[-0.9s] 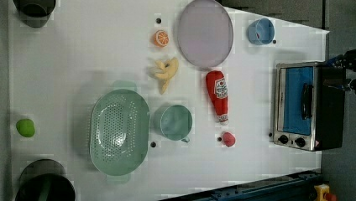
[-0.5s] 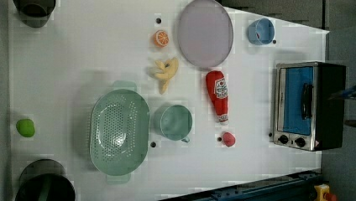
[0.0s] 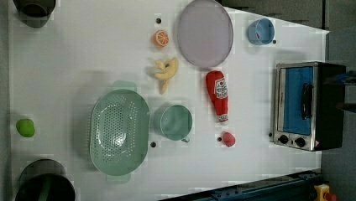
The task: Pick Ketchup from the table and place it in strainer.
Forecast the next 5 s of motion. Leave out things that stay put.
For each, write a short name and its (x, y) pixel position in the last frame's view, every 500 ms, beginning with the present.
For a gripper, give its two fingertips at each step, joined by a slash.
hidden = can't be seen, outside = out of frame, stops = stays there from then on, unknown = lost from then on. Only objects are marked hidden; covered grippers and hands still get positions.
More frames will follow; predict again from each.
red plush ketchup bottle: (217, 94) (217, 94) (217, 94) (217, 94) (217, 94) (217, 94) (217, 93) (242, 90) (263, 90) (227, 106) (165, 125)
black robot gripper: (325, 80)/(337, 106) (276, 87)/(293, 100) (240, 90)/(263, 92) (221, 95)/(244, 93) (212, 101)/(233, 99) (209, 103)/(228, 102) (210, 101)/(224, 100) (234, 98)/(248, 99) (252, 100)/(266, 101) (215, 116)/(231, 118) (157, 134)/(174, 136)

